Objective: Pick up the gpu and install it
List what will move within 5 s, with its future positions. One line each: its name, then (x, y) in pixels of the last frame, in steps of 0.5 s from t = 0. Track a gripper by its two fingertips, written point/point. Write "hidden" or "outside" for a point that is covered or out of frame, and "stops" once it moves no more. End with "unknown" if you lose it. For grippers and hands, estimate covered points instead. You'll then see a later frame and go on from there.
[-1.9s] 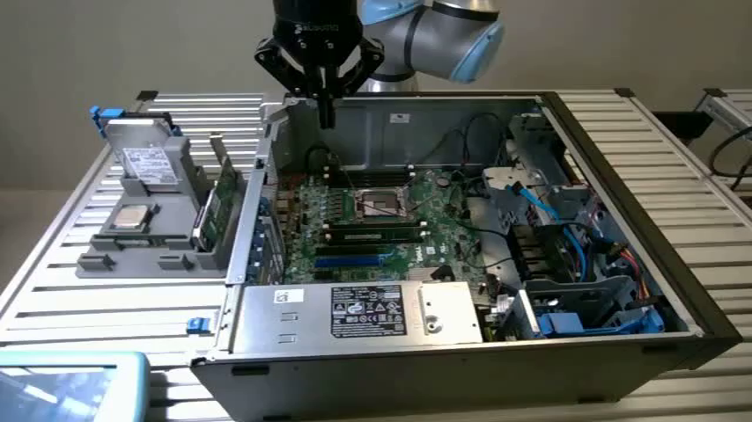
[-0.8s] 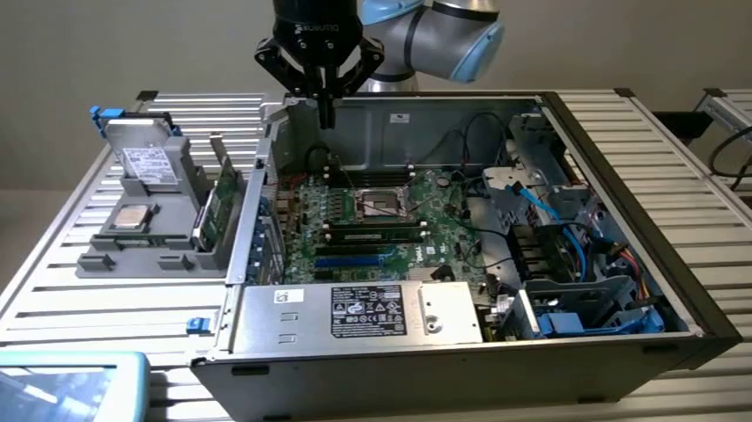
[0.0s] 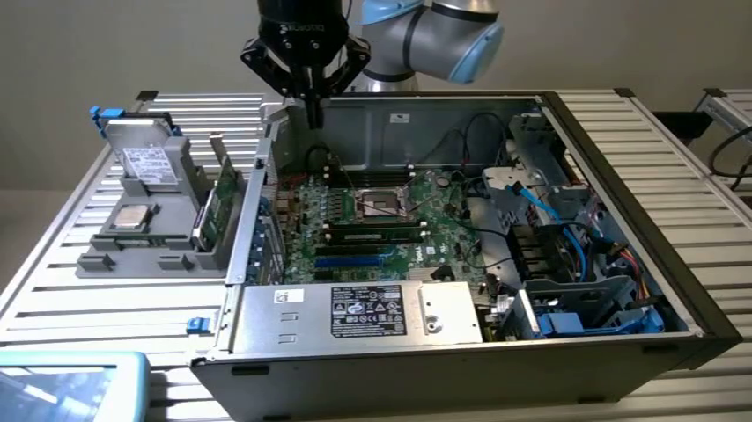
gripper: (316, 121)/(314, 121) (299, 122)/(297, 122) (282, 124)/(280, 124) (264, 128)/(262, 128) (245, 131)/(243, 131) (226, 135)/(224, 135) (207, 140)/(206, 140) (195, 143)/(194, 143) stops

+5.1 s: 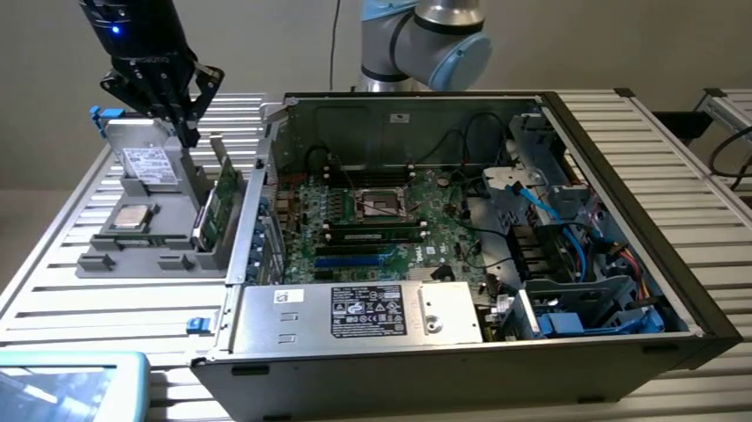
gripper: (191, 140)/(190, 140) (191, 140)/(190, 140) (191, 140)/(190, 140) (194, 140)/(186, 140) (201, 140)/(179, 140) (202, 143)/(174, 143) (197, 149)/(170, 149) (197, 152)/(170, 152) (198, 158)/(171, 158) (200, 164)/(173, 164) (202, 169)/(176, 169)

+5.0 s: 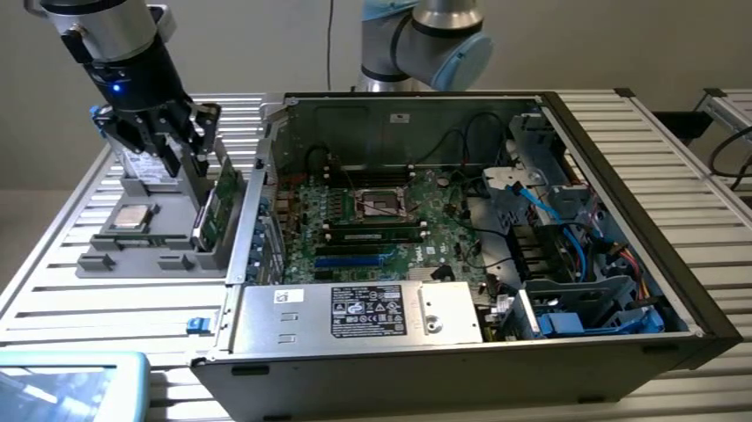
gripper: (202, 169)/(176, 169) (204, 175)/(178, 175) (209, 180)/(177, 180) (211, 184)/(180, 184) (213, 187)/(183, 188) (215, 190)/(185, 190) (216, 191)/(186, 192) (218, 196)/(188, 196) (220, 200)/(191, 200) stops

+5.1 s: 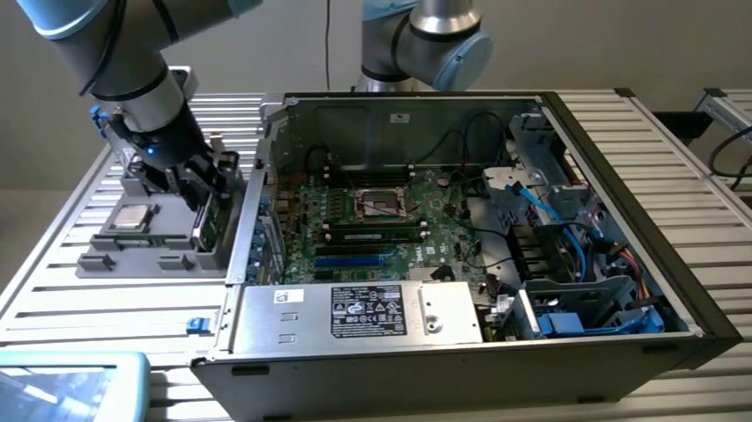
green graphics card: (216, 206) (216, 206) (216, 206) (216, 206) (215, 206) (215, 206) (213, 202) (208, 193) (202, 181) (196, 169) (194, 156)
gripper: (224, 203)/(196, 203) (225, 205)/(197, 205) (226, 207)/(198, 207) (226, 208)/(198, 208) (221, 209)/(205, 209) (219, 209)/(207, 209) (217, 204)/(205, 203) (212, 193)/(199, 192) (207, 181)/(193, 181) (201, 168)/(187, 168) (196, 156)/(181, 155)

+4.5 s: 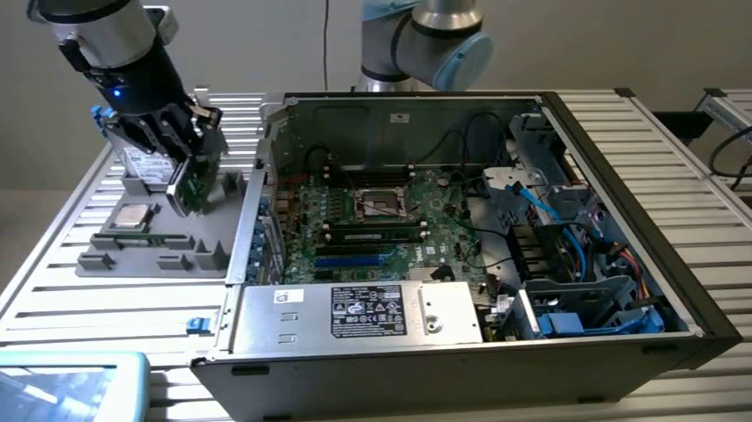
green graphics card: (196, 169) (194, 156) (191, 143) (192, 129) (200, 115) (210, 104) (223, 103) (237, 103) (256, 103) (275, 104) (294, 104)
gripper: (201, 168)/(187, 168) (196, 156)/(181, 155) (194, 142)/(179, 142) (196, 127)/(181, 127) (206, 112)/(190, 112) (217, 98)/(200, 98) (226, 96)/(210, 96) (245, 96)/(228, 95) (265, 94)/(248, 94) (285, 94)/(268, 93) (305, 94)/(288, 93)

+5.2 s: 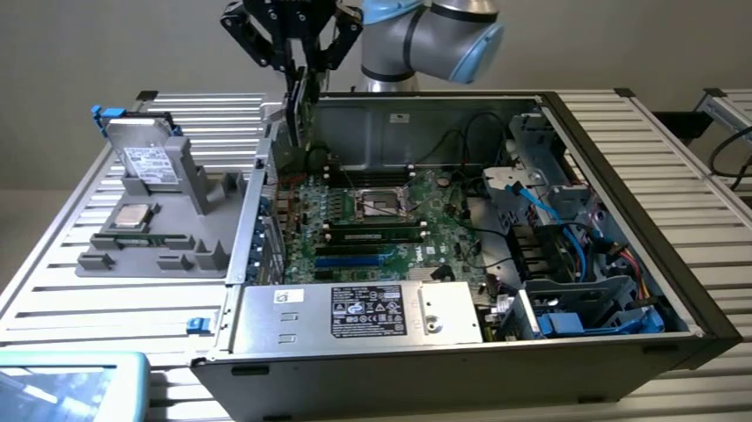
green graphics card: (302, 105) (321, 111) (340, 115) (357, 120) (372, 123) (387, 127) (402, 131) (412, 134) (415, 133) stops
gripper: (312, 94)/(296, 93) (331, 97)/(315, 96) (348, 103)/(331, 102) (366, 108)/(349, 107) (385, 113)/(368, 112) (402, 118)/(385, 117) (411, 123)/(395, 122) (417, 123)/(400, 123) (420, 123)/(403, 122) stops

